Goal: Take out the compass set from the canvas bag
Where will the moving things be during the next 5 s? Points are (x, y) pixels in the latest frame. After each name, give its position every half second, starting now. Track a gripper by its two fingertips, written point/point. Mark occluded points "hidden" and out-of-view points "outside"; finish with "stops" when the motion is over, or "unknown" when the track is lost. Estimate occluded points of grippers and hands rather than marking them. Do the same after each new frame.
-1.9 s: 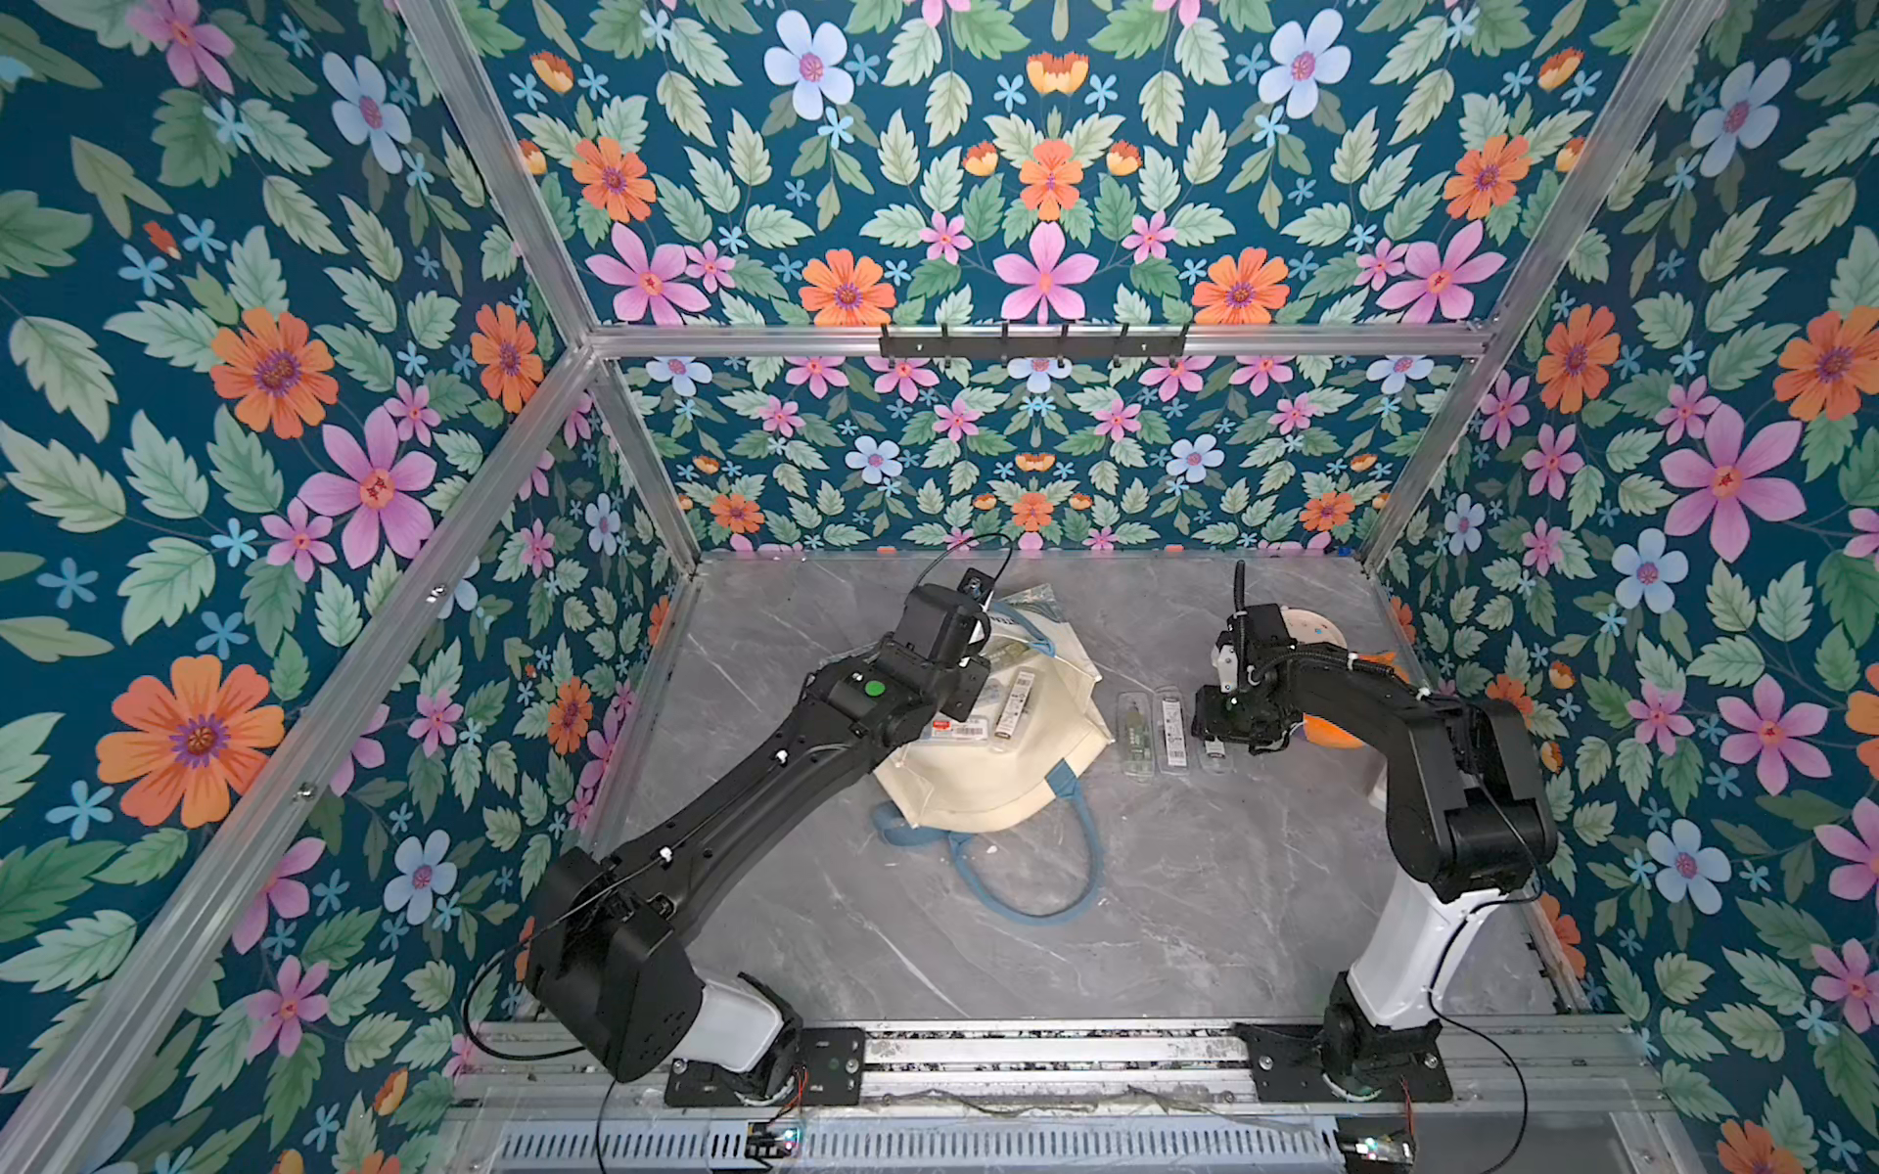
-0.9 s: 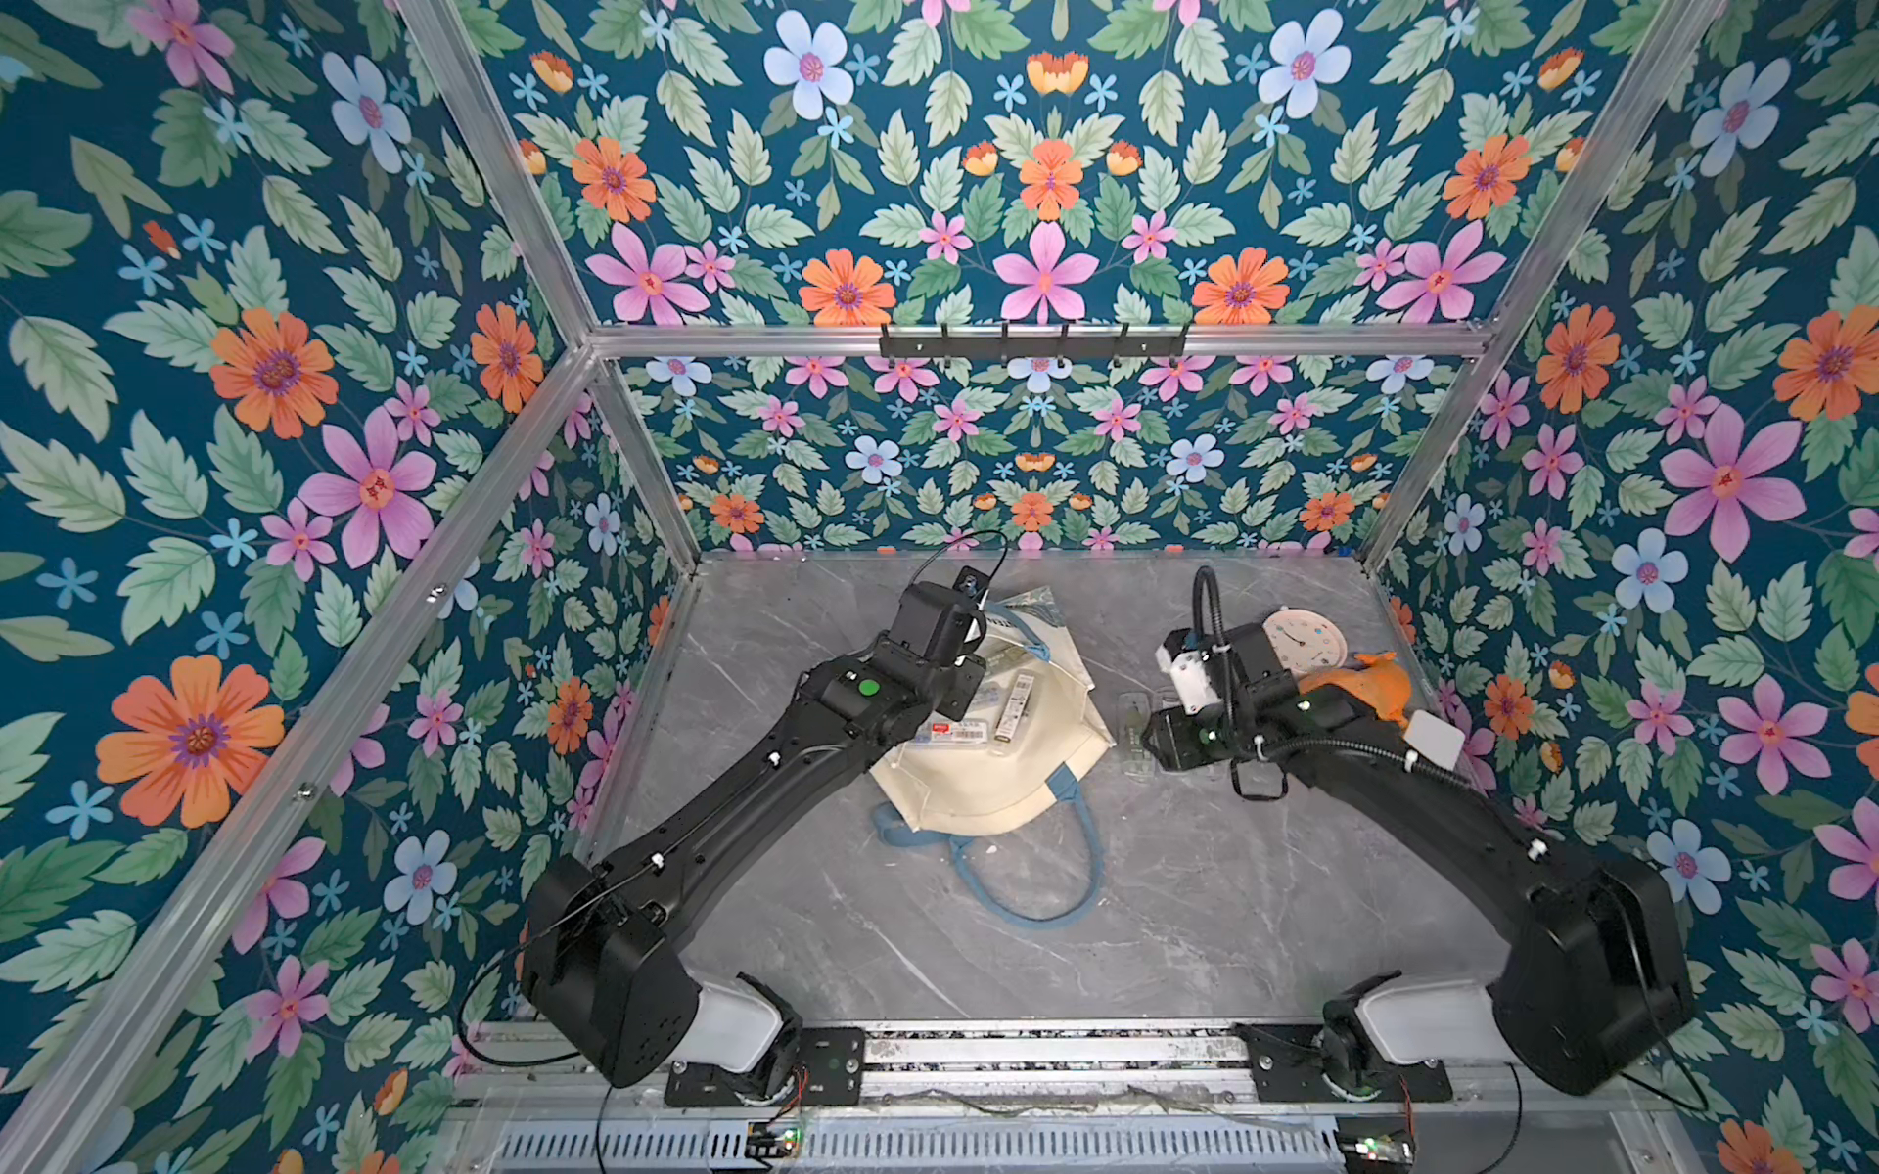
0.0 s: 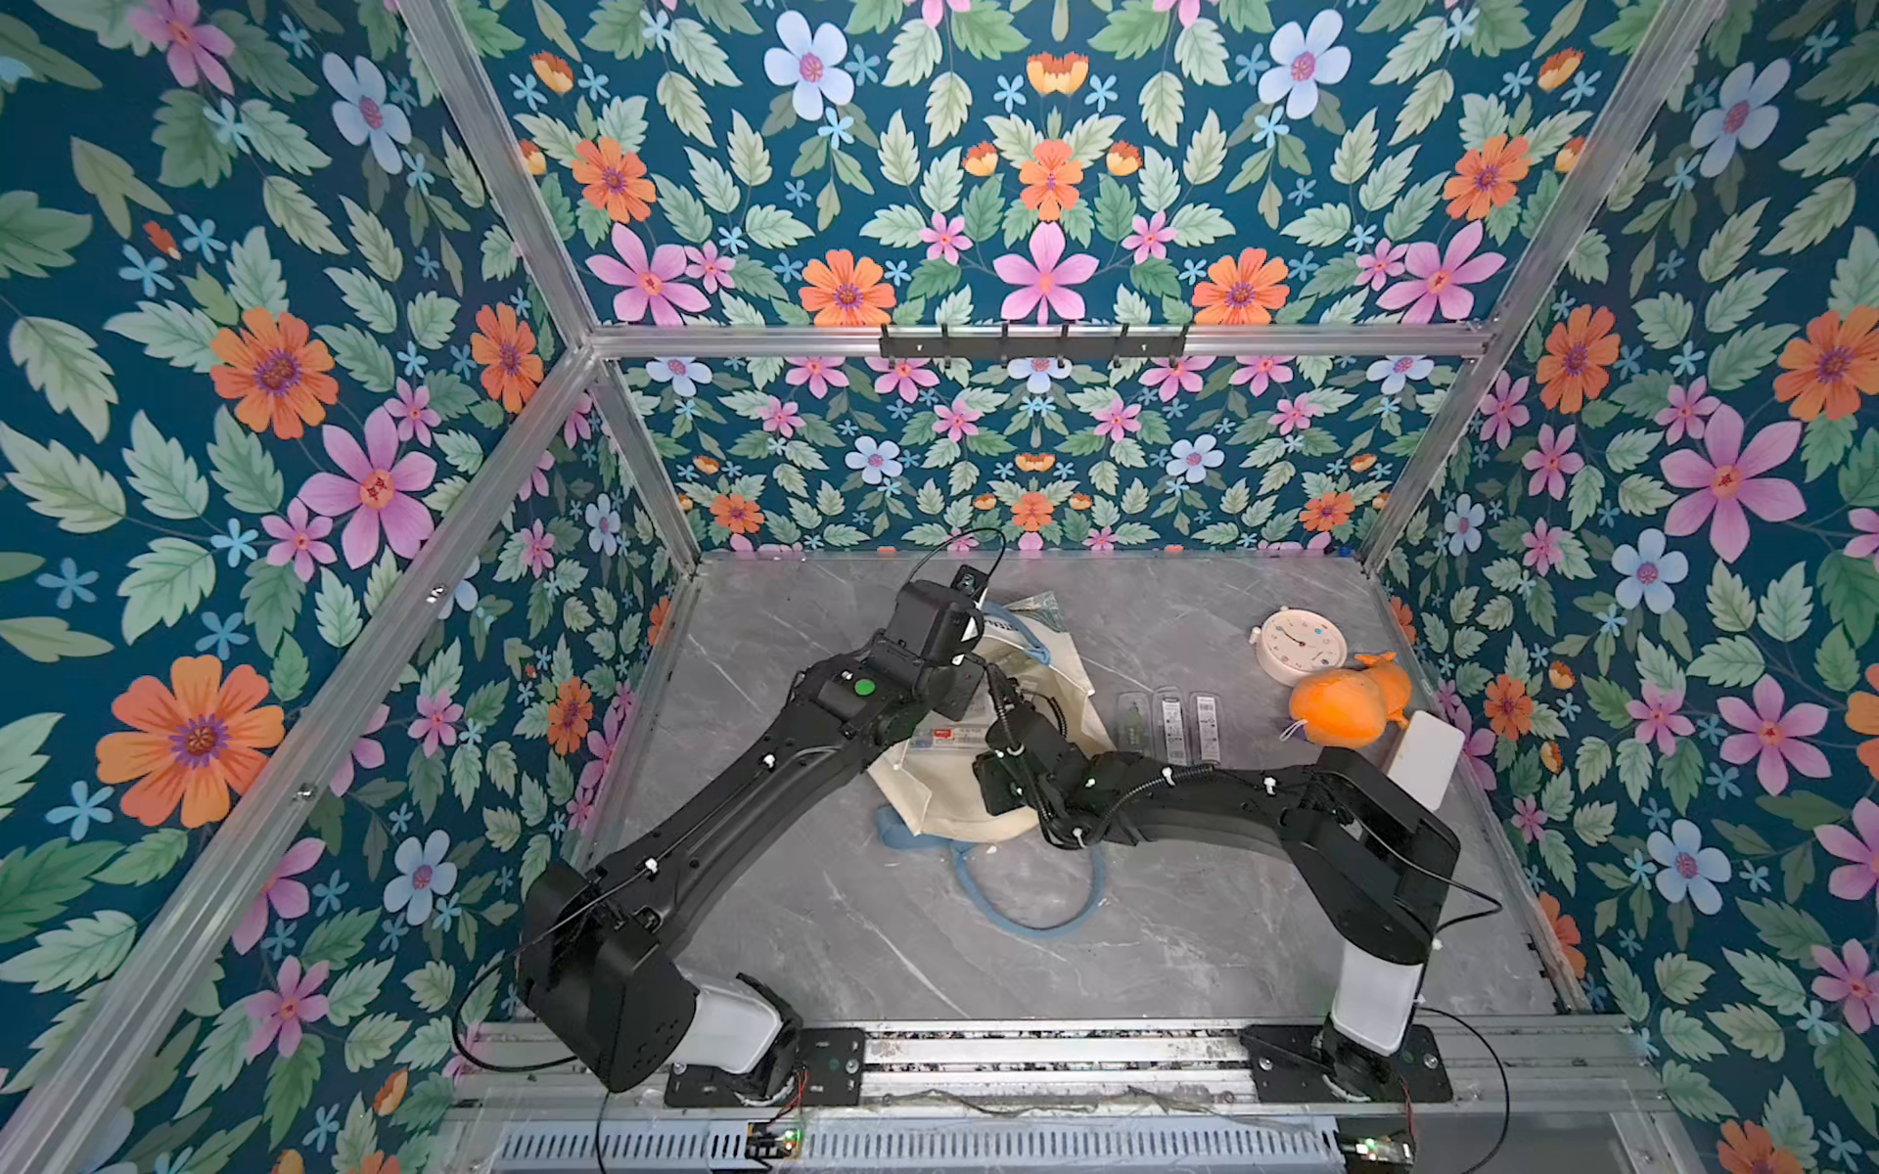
clear compass case with white label: (1010, 713) hidden hidden hidden hidden hidden hidden hidden (1004, 775) (1020, 788) (1126, 750)
robot's right gripper: (976, 766)/(1006, 757) (992, 733)/(1023, 733) (997, 732)/(1032, 735) (1002, 729)/(1038, 736) (990, 721)/(1035, 729) (996, 718)/(1028, 723) (990, 746)/(1019, 745) (994, 793)/(1024, 787) (1014, 817)/(1045, 810) (1022, 829)/(1052, 820) (1097, 839)/(1123, 824)

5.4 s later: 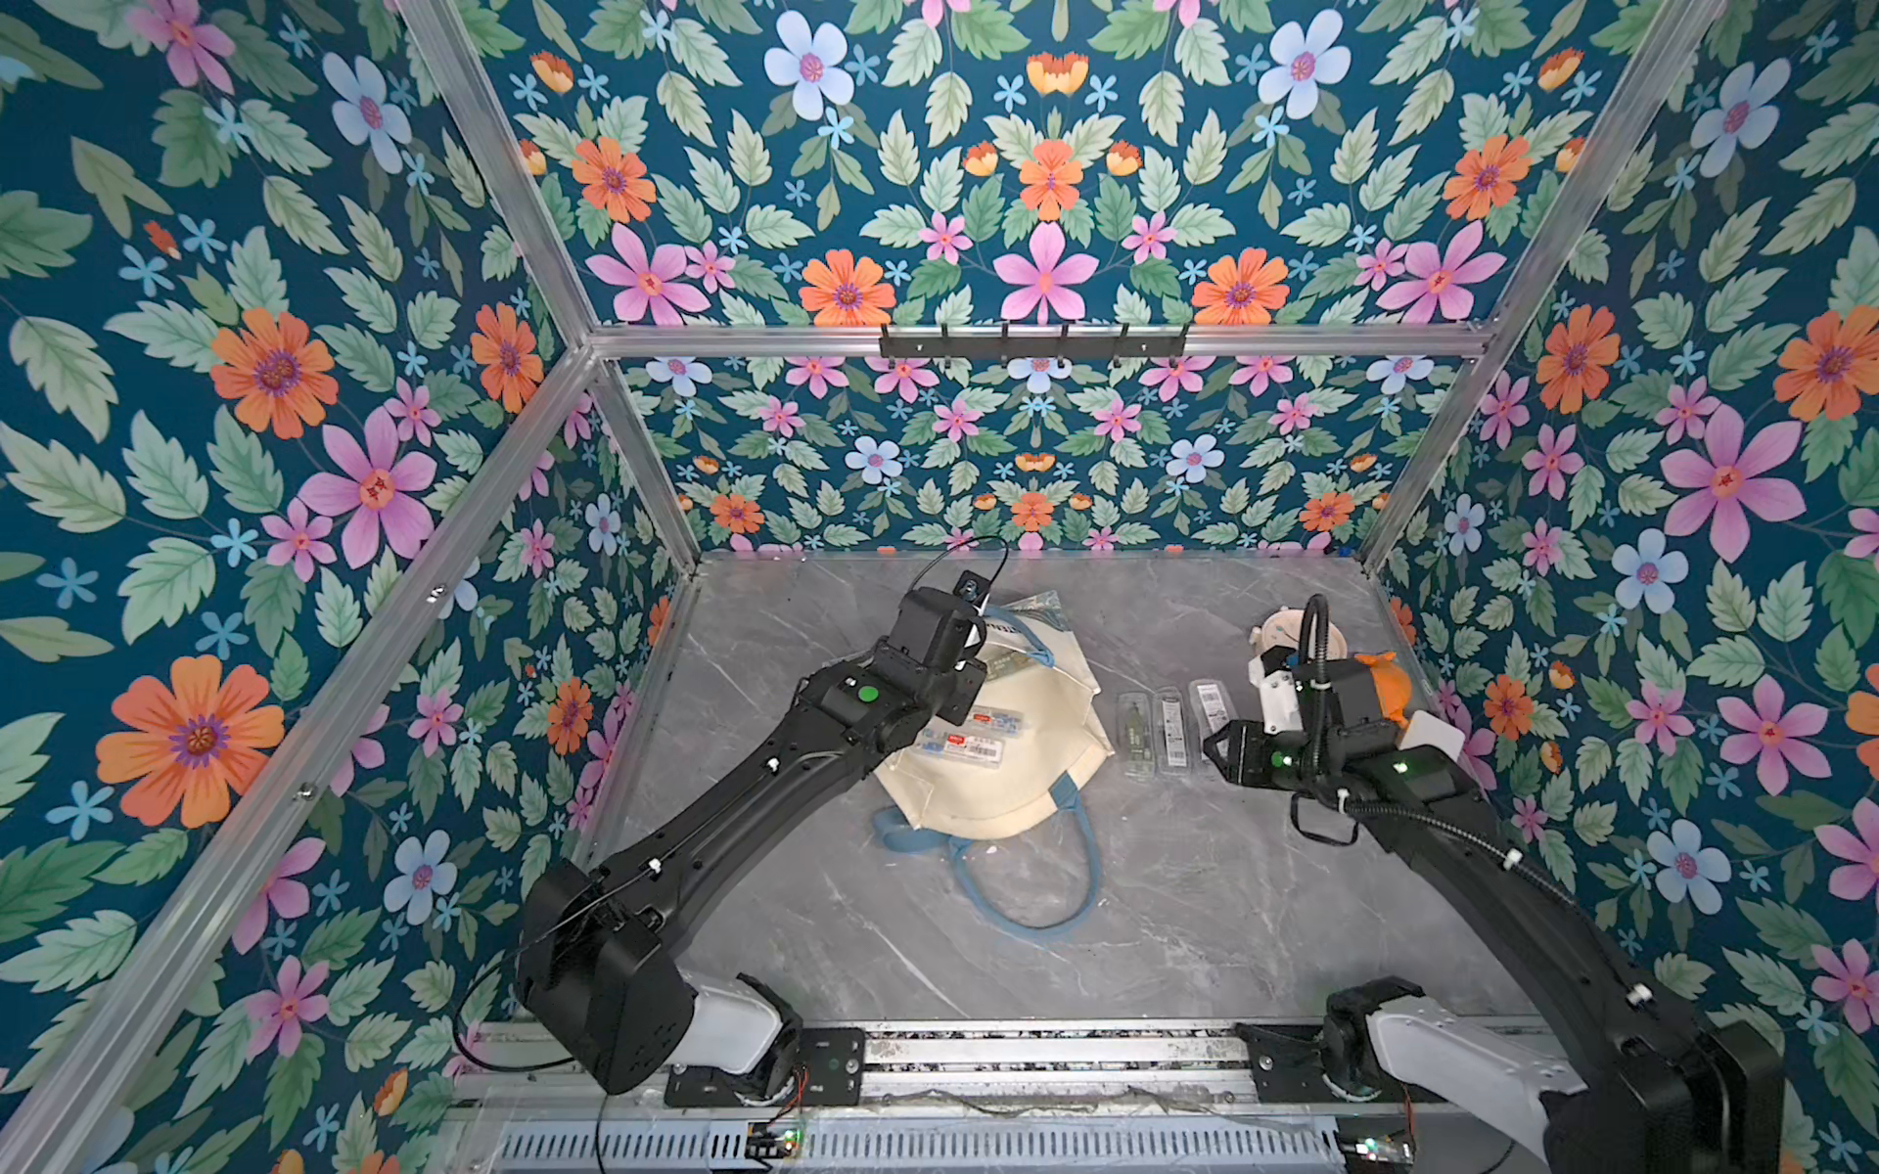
robot's left gripper: (952, 657)/(953, 658) (954, 656)/(955, 656) (958, 657)/(959, 657) (959, 655)/(960, 656) (959, 655)/(960, 656) (959, 655)/(960, 656) (959, 657)/(960, 657) (962, 656)/(963, 656) (934, 652)/(973, 673) (889, 705)/(930, 721) (903, 681)/(904, 681)
robot's right gripper: (1202, 747)/(1231, 750) (1242, 736)/(1270, 744) (1235, 741)/(1262, 750) (1233, 742)/(1259, 752) (1232, 743)/(1263, 754) (1234, 737)/(1266, 749) (1167, 710)/(1202, 706) (1048, 674)/(1084, 645) (1040, 642)/(1043, 640) stops

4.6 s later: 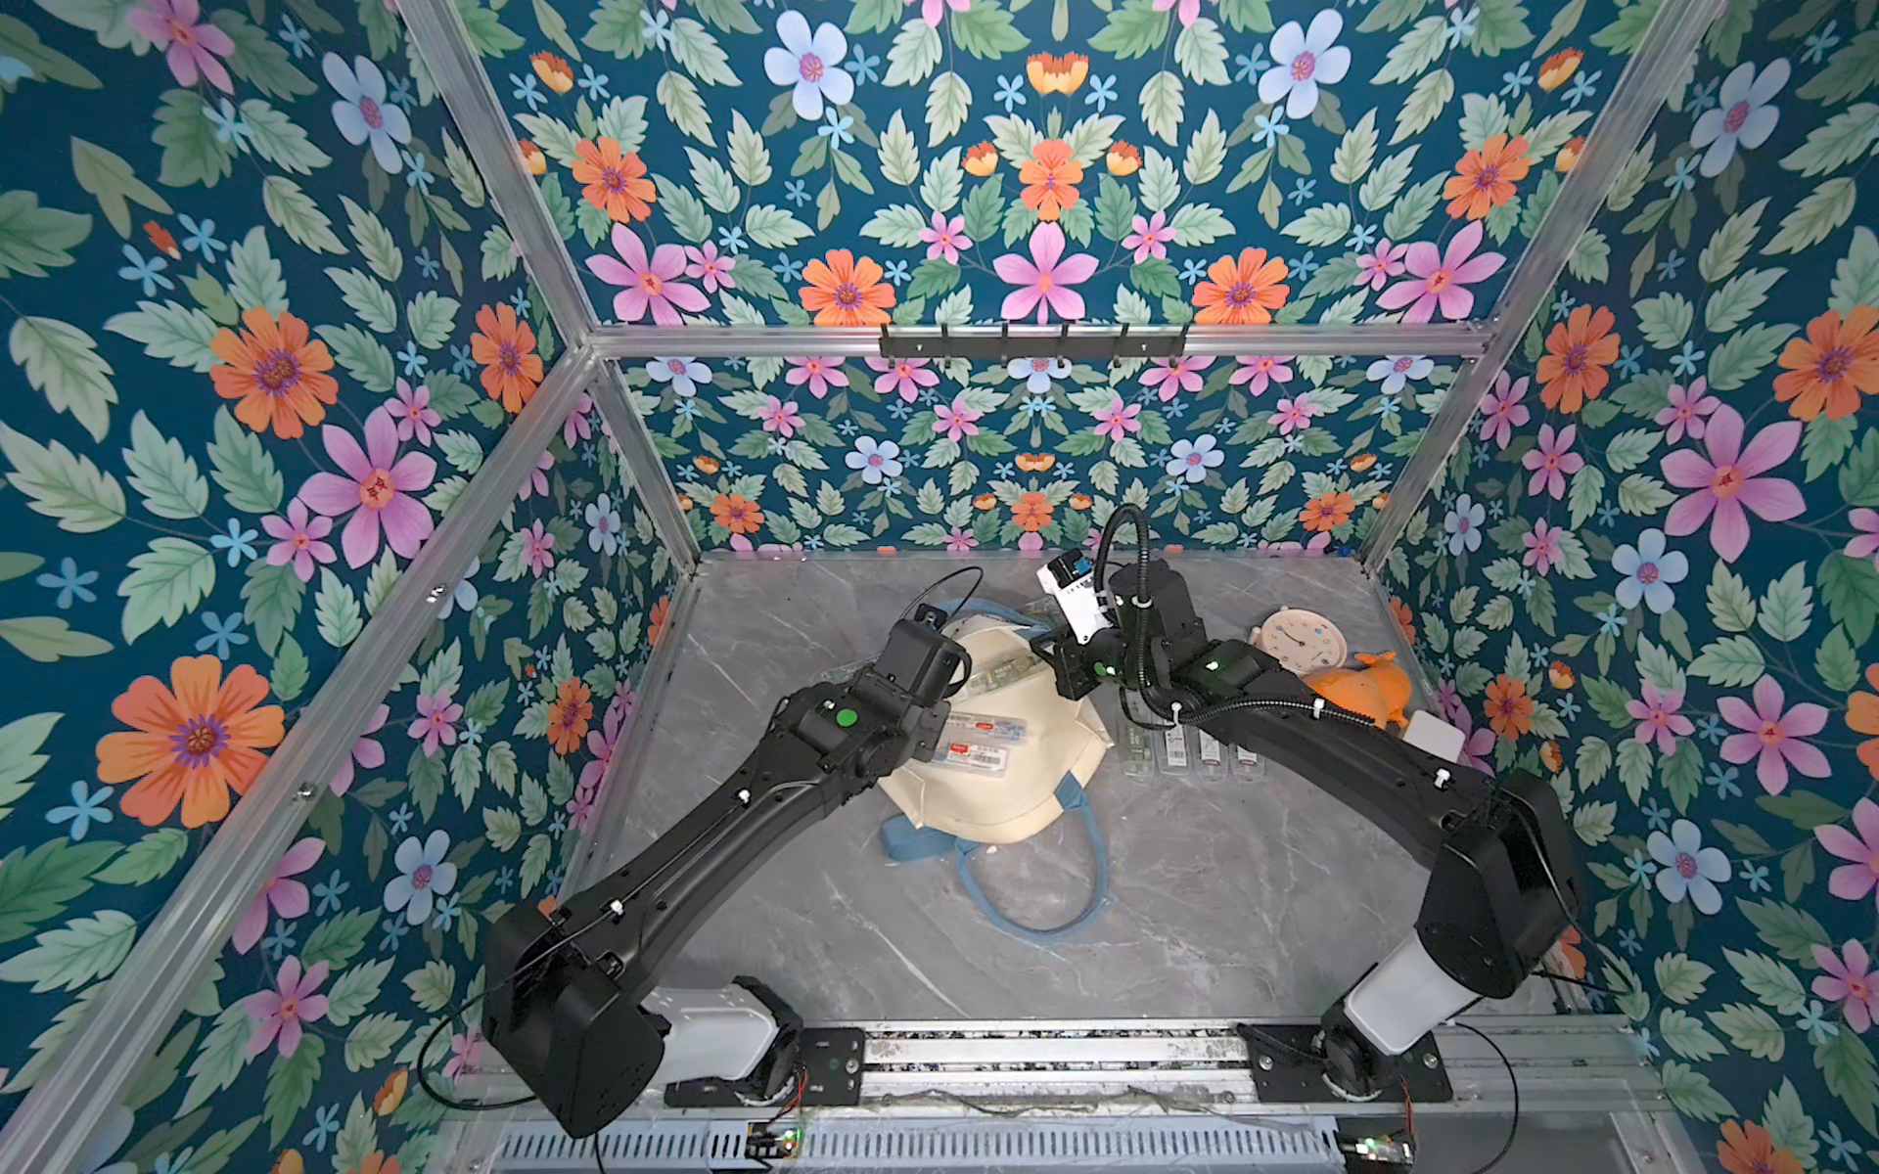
clear compass case with red label: (963, 754) (967, 745) (972, 741) (978, 740) (975, 743) hidden hidden hidden (981, 766) (1028, 780) (1100, 801)
robot's right gripper: (1034, 643)/(1037, 641) (1039, 650)/(1046, 645) (1004, 758)/(1018, 730) (981, 781)/(994, 761) (970, 757)/(985, 739) (966, 759)/(990, 732) (960, 768)/(990, 738) (970, 779)/(991, 760) (975, 779)/(995, 762) (1010, 818)/(1032, 801) (1088, 844)/(1116, 830)

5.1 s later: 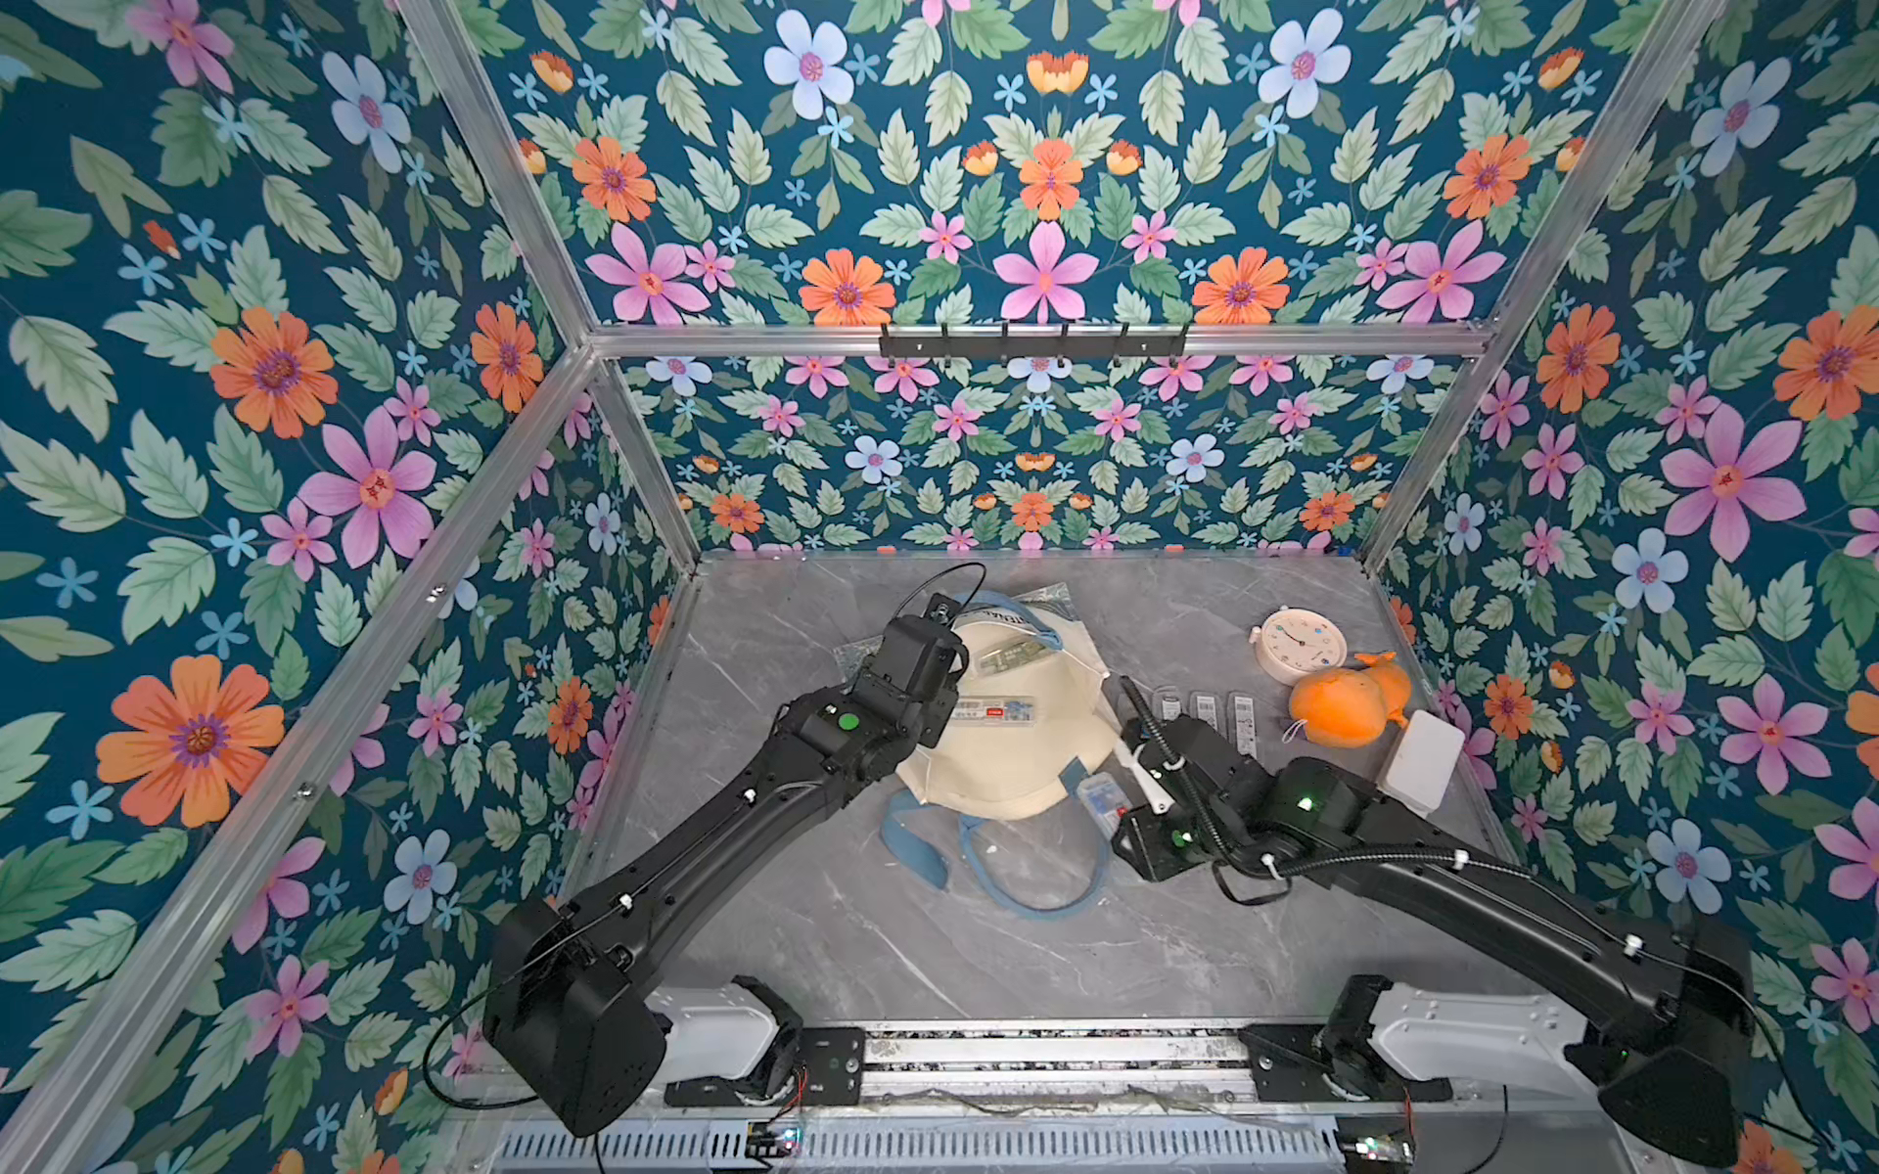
clear compass case with red label: (1110, 804) (1230, 846) (1250, 853) (1249, 850) (1252, 847) (1254, 846) (1259, 848) hidden (1259, 848) stops
robot's right gripper: (1114, 847)/(1143, 836) (1224, 868)/(1259, 872) (1233, 870)/(1267, 878) (1226, 848)/(1267, 855) (1195, 839)/(1232, 847) (1189, 848)/(1223, 856) (1201, 851)/(1235, 860) (1123, 828)/(1160, 821) (1017, 790)/(1035, 753) (984, 746)/(1002, 708) (985, 745)/(1007, 706)

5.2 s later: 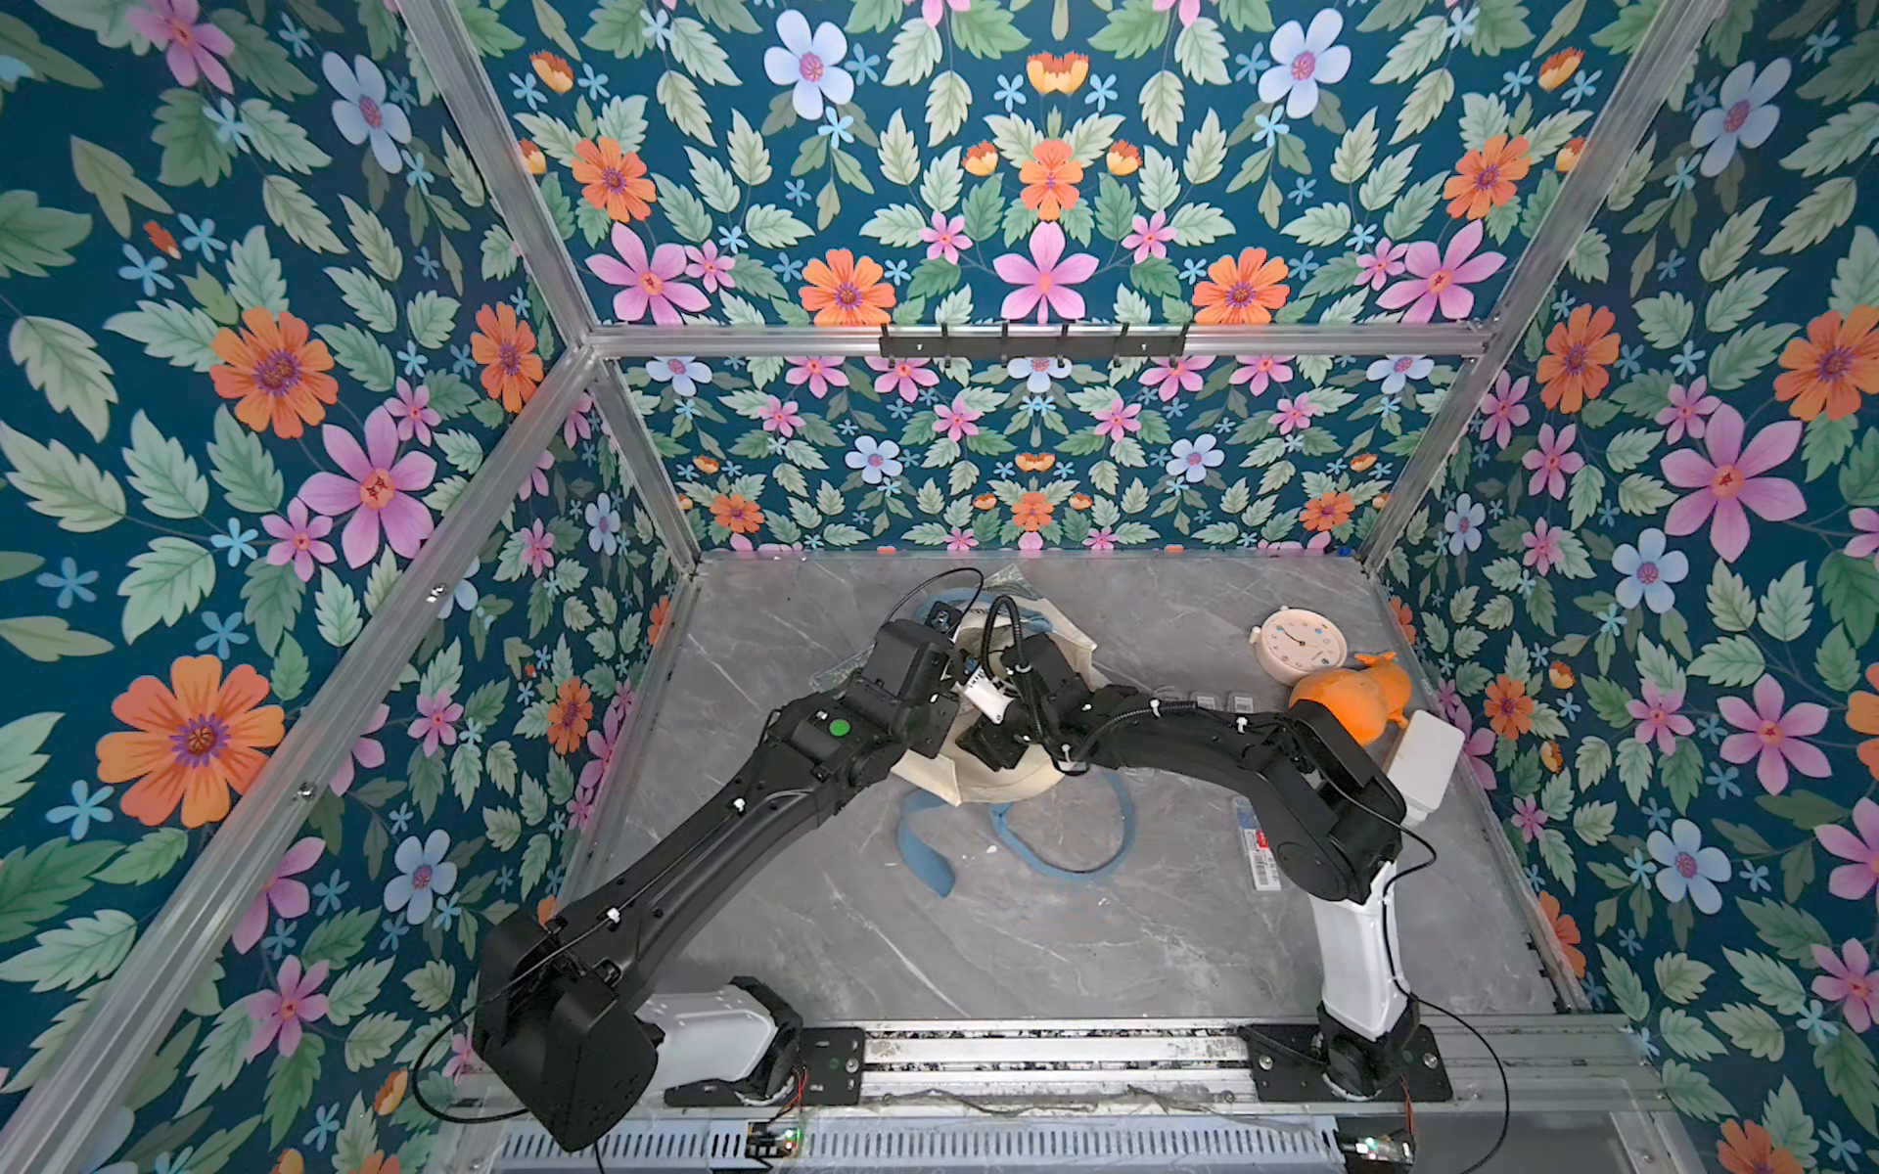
cream canvas bag with blue handles: (989, 707) (978, 697) (968, 691) (951, 686) (943, 684) (951, 689) (966, 697) (975, 706) (976, 715) stops
robot's left gripper: (928, 691)/(929, 691) (926, 697)/(927, 697) (928, 698)/(928, 698) (928, 701)/(929, 701) (929, 704)/(929, 705) (931, 699)/(932, 699) (923, 695)/(924, 695) (909, 689)/(910, 690) (904, 696)/(905, 696) (904, 696)/(905, 697) (890, 662)/(940, 690)
robot's right gripper: (962, 739)/(987, 703) (956, 701)/(992, 693) (954, 692)/(994, 703) (959, 694)/(990, 708) (994, 706)/(1013, 709) (1002, 721)/(1019, 720) (996, 721)/(1034, 693) (1014, 710)/(1052, 658) (1034, 691)/(1075, 636) (1027, 656)/(1057, 615) (1027, 647)/(1029, 644)

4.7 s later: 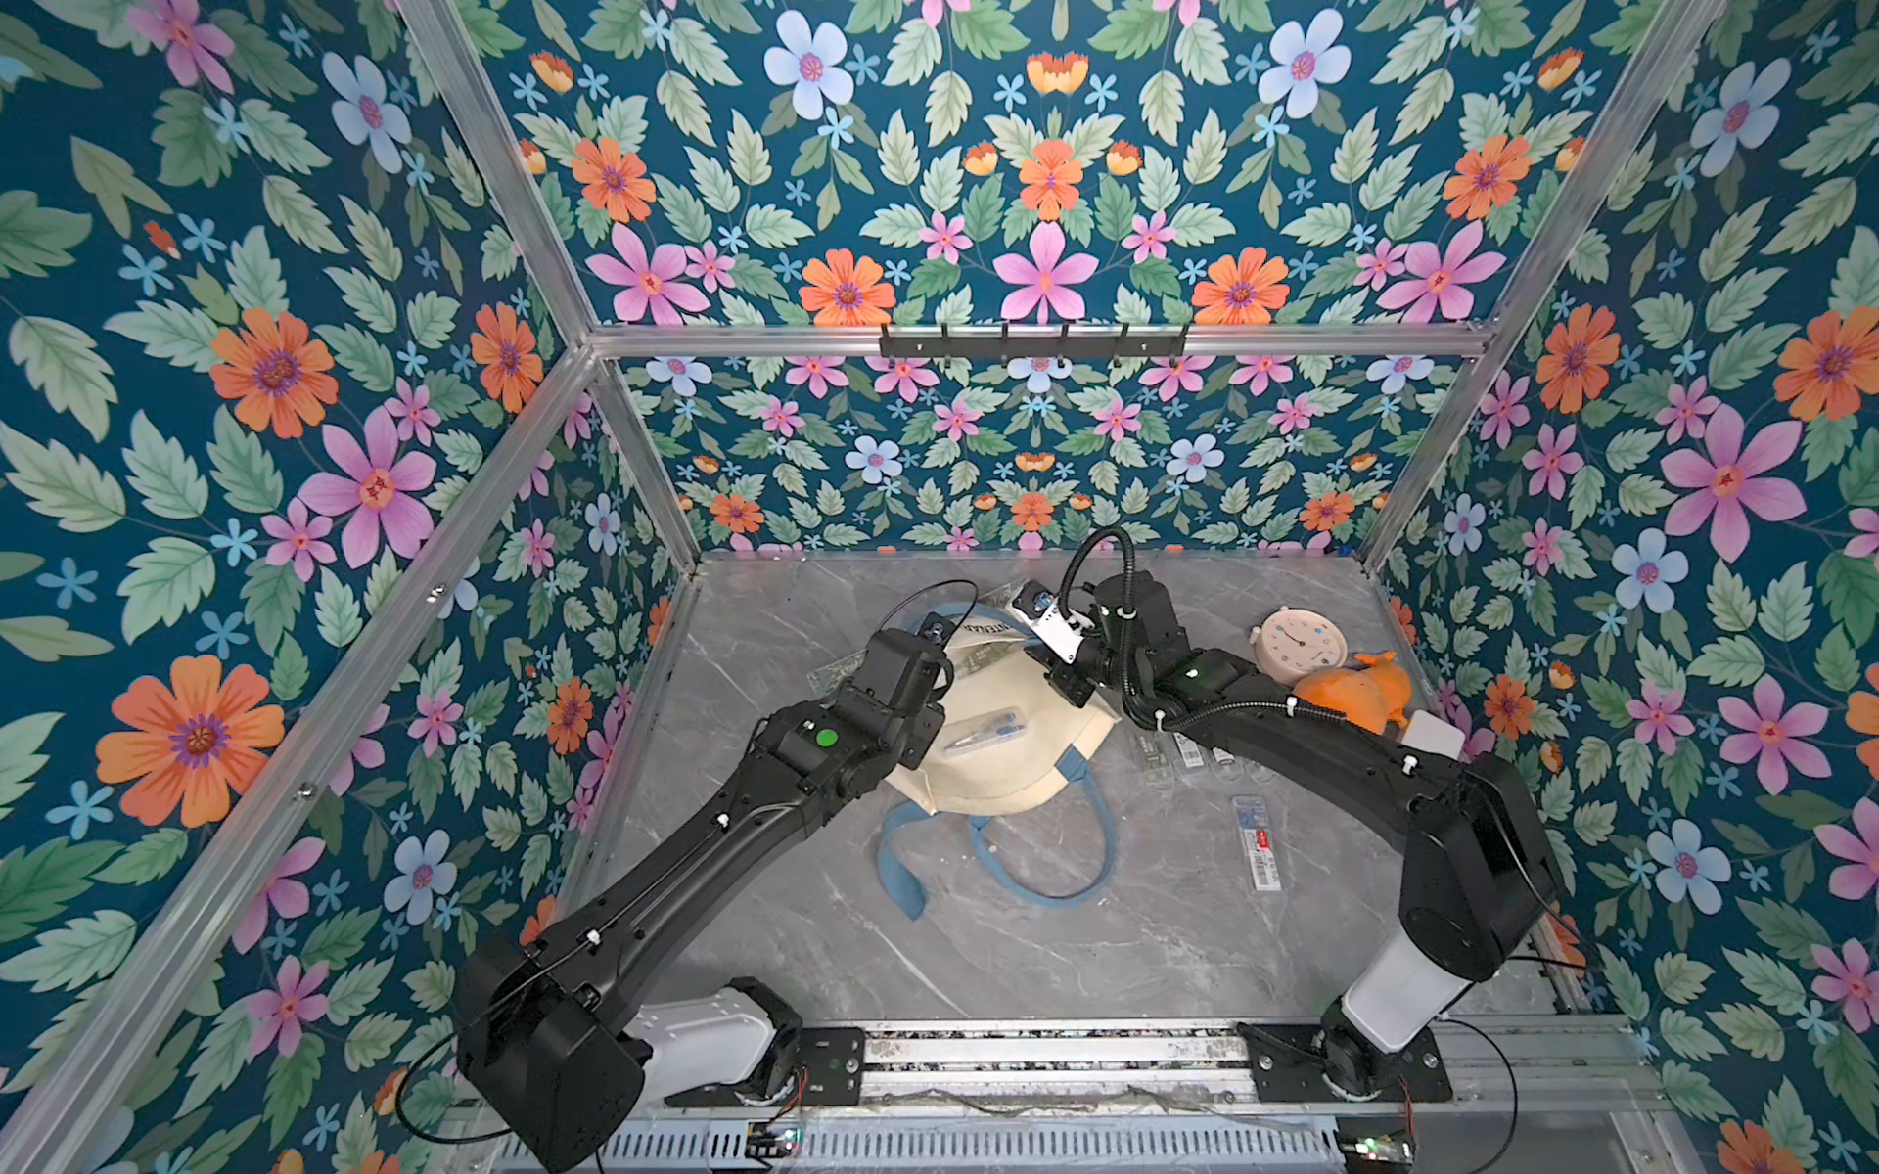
cream canvas bag with blue handles: (981, 719) (979, 727) (978, 735) (976, 734) (970, 734) (967, 734) (946, 734) stops
robot's left gripper: (906, 698)/(907, 698) (905, 644)/(957, 677) (932, 633)/(946, 642) (935, 640)/(935, 640) (940, 647)/(941, 647) (944, 653)/(945, 654) (939, 660)/(940, 661) (934, 666)/(934, 666) (937, 672)/(937, 672) (921, 653)/(921, 653) (929, 650)/(929, 651)
robot's right gripper: (1027, 648)/(1038, 632) (1022, 649)/(1025, 645) (1015, 649)/(1017, 646) (1018, 727)/(1030, 684) (963, 803)/(965, 757) (946, 789)/(951, 744) (928, 769)/(941, 717) (911, 767)/(939, 727) (931, 784)/(967, 765) (935, 809)/(968, 796) (922, 820)/(960, 802)

